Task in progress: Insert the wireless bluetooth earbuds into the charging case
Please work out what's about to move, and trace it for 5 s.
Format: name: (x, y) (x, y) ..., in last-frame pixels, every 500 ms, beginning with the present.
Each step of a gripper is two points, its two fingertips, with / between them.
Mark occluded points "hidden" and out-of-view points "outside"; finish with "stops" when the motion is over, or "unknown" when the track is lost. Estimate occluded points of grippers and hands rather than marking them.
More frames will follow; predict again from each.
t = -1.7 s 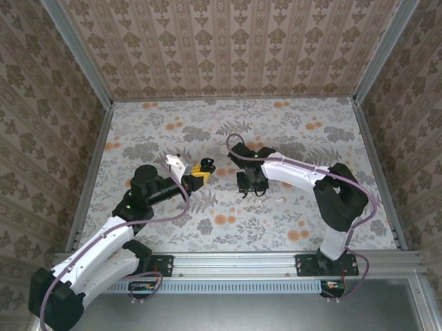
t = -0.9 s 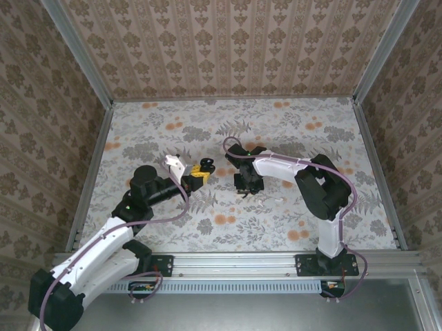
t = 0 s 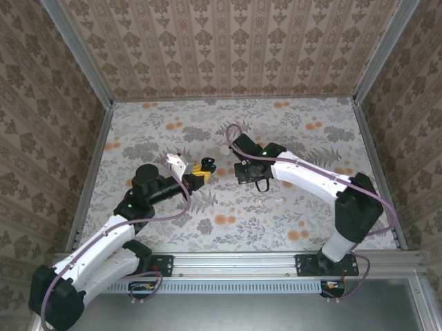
black charging case: (208, 165) (213, 165) (217, 165) (219, 164) (220, 163) (219, 161) (219, 160) (218, 159) (218, 157) (217, 159) (217, 161)
robot's left gripper: (207, 171)/(208, 172) (210, 170)/(211, 172) (217, 170)/(217, 171) (218, 170)/(219, 171) (219, 169)/(219, 170) (219, 167)/(219, 168) (219, 166)/(219, 167) stops
robot's right gripper: (244, 176)/(247, 176) (247, 160)/(249, 159) (237, 157)/(237, 156) (227, 157)/(227, 156) (224, 157)/(225, 156) (223, 156)/(223, 155) (220, 159)/(221, 158) (216, 165)/(223, 156) (222, 151)/(235, 143) (228, 150)/(237, 149) (229, 151)/(237, 150)

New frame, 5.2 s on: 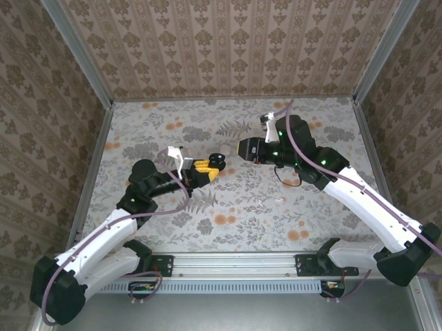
black charging case: (217, 162) (221, 165) (224, 167) (221, 163) (200, 153) (198, 168) (195, 178) (193, 182) stops
black earbud: (220, 163) (224, 166) (228, 168) hidden hidden hidden hidden hidden hidden hidden hidden
white charging case: (225, 150) (225, 150) (225, 150) (225, 150) (225, 150) (225, 150) (225, 150) (225, 150) (225, 150) (226, 153) (228, 160)
robot's left gripper: (216, 167)/(216, 169) (222, 174)/(222, 175) (223, 172)/(224, 173) (220, 166)/(221, 168) (199, 154)/(200, 155) (197, 169)/(198, 169) (194, 184)/(198, 183) (180, 176)/(189, 173) stops
robot's right gripper: (238, 148)/(246, 148) (224, 151)/(228, 153) (221, 156)/(224, 158) (228, 160)/(231, 161) (253, 153)/(260, 154) (259, 164)/(269, 167) (255, 163)/(267, 164) (225, 142)/(238, 138) (218, 145)/(231, 138) (215, 151)/(227, 144) (217, 154)/(226, 148)

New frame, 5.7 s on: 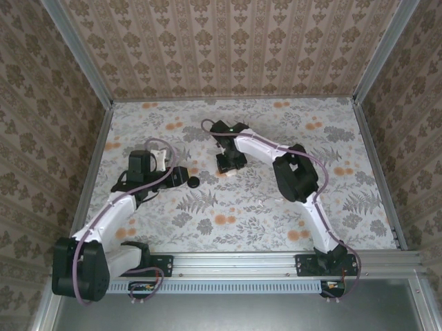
white charging case: (231, 171) (228, 160) (229, 152) (229, 149) (229, 148) (219, 137) (218, 137) (220, 139) (220, 141) (221, 143) (221, 146)
robot's left gripper: (181, 174)/(189, 173) (202, 163)/(210, 168) (224, 155)/(231, 162) (228, 147)/(234, 152) (231, 147)/(232, 149) (217, 137)/(219, 139) (217, 141)/(218, 142) (219, 141)/(219, 142) (219, 141)/(219, 141) (217, 141)/(218, 144) (218, 145)/(219, 148)
robot's right gripper: (225, 171)/(234, 169) (220, 152)/(229, 154) (225, 145)/(233, 149) (227, 144)/(234, 148) (228, 141)/(235, 145) (241, 131)/(249, 135) (232, 132)/(236, 134) (223, 136)/(226, 137) (224, 135)/(225, 135) (225, 140)/(226, 140) (226, 141)/(227, 141)

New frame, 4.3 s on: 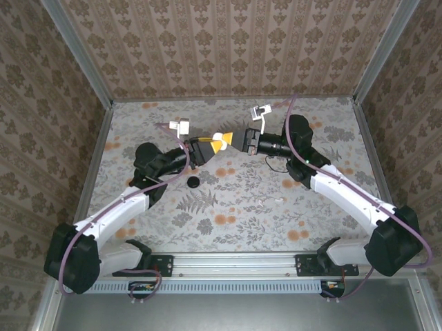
white charging case: (220, 141) (222, 146) (221, 146) (222, 146) (222, 146) (220, 154) (219, 159) (219, 159) (219, 160) (216, 160) (213, 162)
robot's left gripper: (220, 141)/(221, 143) (217, 143)/(218, 146) (219, 147)/(220, 149) (221, 146)/(222, 148) (224, 148)/(224, 149) (221, 154)/(222, 156) (222, 164)/(222, 167) (223, 167)/(223, 170) (219, 165)/(220, 168) (215, 161)/(216, 164) (212, 164)/(214, 167)
robot's right gripper: (224, 137)/(225, 137) (226, 141)/(227, 141) (226, 141)/(226, 141) (226, 141)/(227, 140) (226, 141)/(227, 141) (228, 144)/(232, 140) (220, 164)/(223, 156) (226, 154)/(232, 149) (230, 149)/(237, 146) (243, 154)/(253, 153) (252, 189)/(262, 188)

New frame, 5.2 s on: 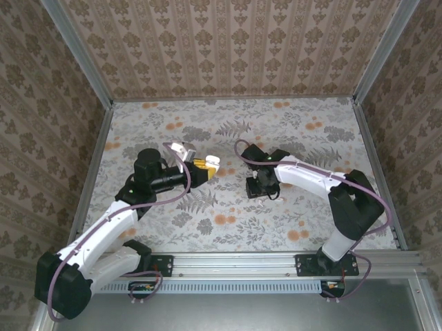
white charging case: (212, 164) (211, 165) (210, 165) (210, 165) (212, 163) (215, 161) (222, 156) stops
white earbud: (260, 203) (260, 203) (260, 203) (261, 203) hidden hidden (238, 156) (231, 150) (225, 152) stops
robot's left gripper: (212, 166)/(213, 169) (210, 167)/(212, 170) (209, 168)/(211, 170) (209, 168)/(211, 170) (209, 167)/(211, 169) (214, 163)/(216, 166) (222, 158)/(224, 160) stops
robot's right gripper: (253, 195)/(263, 193) (255, 199)/(264, 197) (257, 201)/(264, 199) (257, 201)/(261, 200) (255, 190)/(258, 190) (251, 165)/(252, 165) (240, 150)/(242, 151) (234, 144)/(235, 144) (227, 147)/(228, 147) stops

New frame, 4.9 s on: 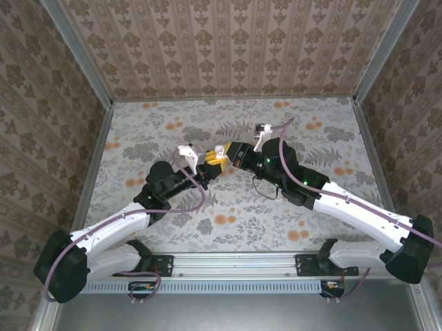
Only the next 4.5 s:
white charging case: (221, 154) (221, 154) (221, 153) (220, 153) (220, 153) (220, 155) (221, 157) (222, 160) (224, 163) (226, 164)
white earbud: (223, 152) (223, 154) (223, 154) (223, 154) (222, 154) hidden hidden hidden (227, 164) hidden
robot's left gripper: (222, 156)/(224, 159) (222, 155)/(224, 158) (222, 155)/(224, 158) (222, 155)/(224, 158) (221, 155)/(223, 158) (221, 157)/(224, 161) (220, 160)/(223, 163) (223, 165)/(225, 168) (226, 166)/(227, 170) (227, 167)/(229, 171)
robot's right gripper: (227, 147)/(228, 147) (227, 150)/(228, 151) (224, 150)/(230, 152) (226, 151)/(234, 154) (223, 150)/(232, 151) (223, 155)/(230, 155) (223, 157)/(226, 157) (226, 160)/(229, 160) (226, 163)/(229, 162) (221, 167)/(230, 162)

